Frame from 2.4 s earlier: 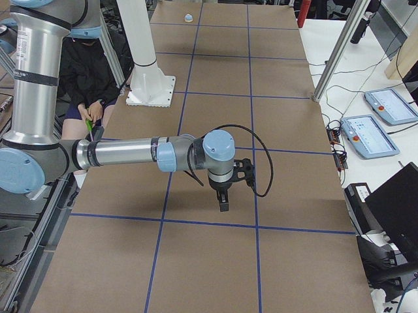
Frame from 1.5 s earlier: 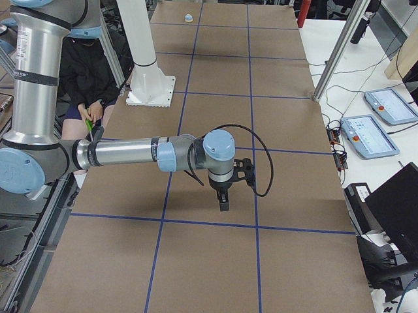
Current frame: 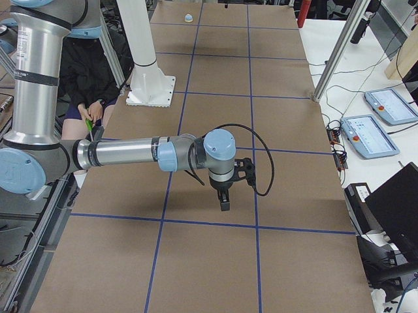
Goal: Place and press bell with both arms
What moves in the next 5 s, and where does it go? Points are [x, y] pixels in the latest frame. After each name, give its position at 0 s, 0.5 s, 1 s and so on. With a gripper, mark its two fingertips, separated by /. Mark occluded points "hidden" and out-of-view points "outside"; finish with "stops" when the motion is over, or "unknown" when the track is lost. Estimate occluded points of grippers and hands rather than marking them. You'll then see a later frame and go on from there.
small blue and white bell: [189, 18] [189, 18] [189, 18] [189, 18] [189, 18] [189, 18] [189, 18] [189, 18] [188, 18] [189, 17] [200, 18]
robot's left gripper: [223, 10]/[221, 15] [208, 18]/[205, 23] [195, 20]/[192, 25] [189, 21]/[186, 26] [188, 22]/[184, 26] [186, 22]/[183, 27] [186, 22]/[183, 27] [185, 23]/[182, 27] [185, 24]/[183, 28] [184, 22]/[181, 25] [189, 22]/[186, 25]

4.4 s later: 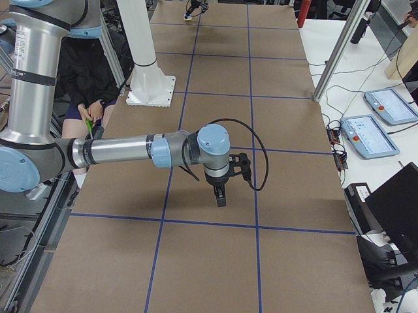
small blue and white bell: [187, 17] [198, 18] [209, 19] [224, 28] [237, 40] [241, 66] [242, 84] [239, 89] [239, 91] [238, 92] hidden
robot's left gripper: [184, 23]/[181, 26] [186, 21]/[183, 24] [205, 23]/[203, 27] [223, 24]/[221, 28] [232, 42]/[232, 47] [236, 68]/[237, 74] [237, 85]/[238, 92] [234, 89]/[235, 96] [232, 91]/[233, 99] [238, 84]/[239, 93] [246, 64]/[247, 71]
robot's right gripper: [217, 181]/[221, 203] [217, 181]/[221, 203] [218, 180]/[222, 202] [222, 177]/[227, 199] [226, 174]/[230, 195] [227, 173]/[231, 194] [227, 173]/[231, 194] [227, 173]/[231, 194] [227, 173]/[231, 194] [231, 168]/[236, 189] [243, 146]/[249, 164]

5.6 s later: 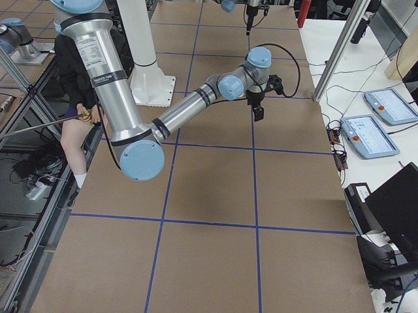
robot's left gripper: [245, 34]/[243, 41] [240, 10]/[237, 16] outside/[225, 2] outside/[221, 0] stops
robot's right gripper: [249, 106]/[256, 120] [243, 87]/[249, 99] [242, 73]/[247, 84] [239, 75]/[241, 82] [238, 86]/[238, 86] [238, 89]/[238, 89] [237, 89]/[237, 89] [237, 90]/[237, 90] [237, 90]/[237, 90] [238, 86]/[238, 86] [243, 80]/[245, 86]

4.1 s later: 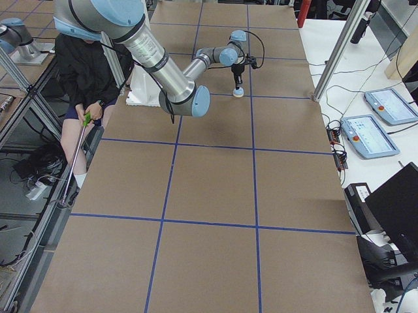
robot's right gripper: [237, 89]/[237, 89] [239, 84]/[239, 84] [247, 81]/[249, 89] [262, 101]/[268, 114] [267, 143]/[277, 160] [247, 182]/[254, 204] [238, 184]/[243, 206] [238, 181]/[242, 203] stops

